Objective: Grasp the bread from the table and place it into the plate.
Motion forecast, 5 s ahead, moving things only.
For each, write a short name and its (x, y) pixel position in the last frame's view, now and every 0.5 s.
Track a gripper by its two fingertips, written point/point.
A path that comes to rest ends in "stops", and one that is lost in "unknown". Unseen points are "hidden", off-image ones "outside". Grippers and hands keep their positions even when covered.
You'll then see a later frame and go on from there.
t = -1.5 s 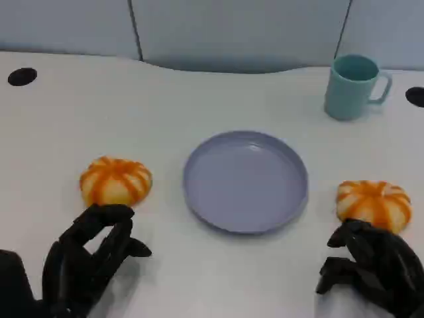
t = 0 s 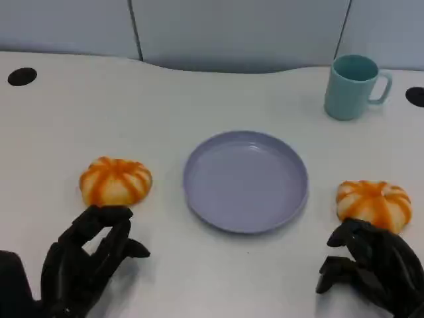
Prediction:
orange striped bread bun: (116, 182) (116, 182) (116, 182) (116, 182) (116, 182) (116, 182) (116, 182) (115, 183) (114, 185) (113, 187) (116, 165)
left gripper: (148, 254)/(127, 223) (143, 240)/(137, 192) (138, 225)/(147, 160) (134, 214)/(149, 145) (132, 207)/(140, 153) (130, 201)/(131, 161) (131, 201)/(134, 166) (131, 202)/(136, 170) (129, 205)/(135, 174) (128, 209)/(134, 177) (132, 190)/(136, 158)
right gripper: (319, 291)/(329, 244) (315, 289)/(326, 243) (312, 288)/(322, 241) (311, 289)/(321, 242) (314, 293)/(324, 246) (317, 297)/(327, 250) (322, 305)/(332, 257) (325, 311)/(335, 261) (326, 311)/(336, 260) (326, 311)/(337, 260) (325, 308)/(335, 257)

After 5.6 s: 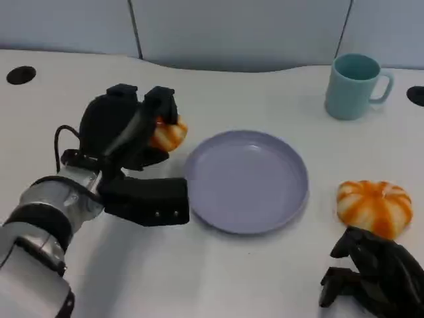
orange striped bread bun: (151, 129) (204, 130) (238, 148) (244, 167) (239, 185) (238, 191) stops
left gripper: (166, 156)/(172, 122) (214, 158)/(225, 125) (244, 177)/(259, 144) (247, 192)/(268, 161) (237, 201)/(266, 166) (227, 189)/(258, 149) (224, 158)/(237, 127) (211, 144)/(197, 128) (182, 180)/(149, 170) (161, 234)/(134, 208) (157, 257)/(129, 225)
right gripper: (322, 305)/(333, 255) (320, 303)/(330, 253) (314, 304)/(324, 254) (308, 304)/(318, 256) (306, 304)/(317, 256) (307, 303)/(318, 255) (309, 300)/(320, 252) (310, 298)/(320, 250) (308, 297)/(320, 249) (308, 296)/(320, 249) (311, 294)/(324, 247)

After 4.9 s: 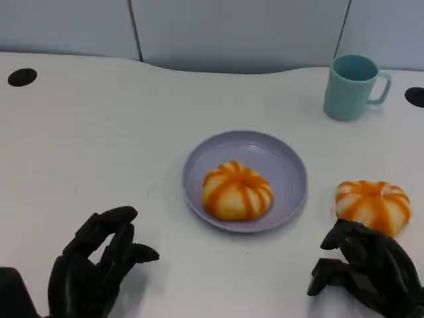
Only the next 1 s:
right gripper: (310, 293)/(323, 247) (316, 294)/(327, 248) (319, 294)/(329, 247)

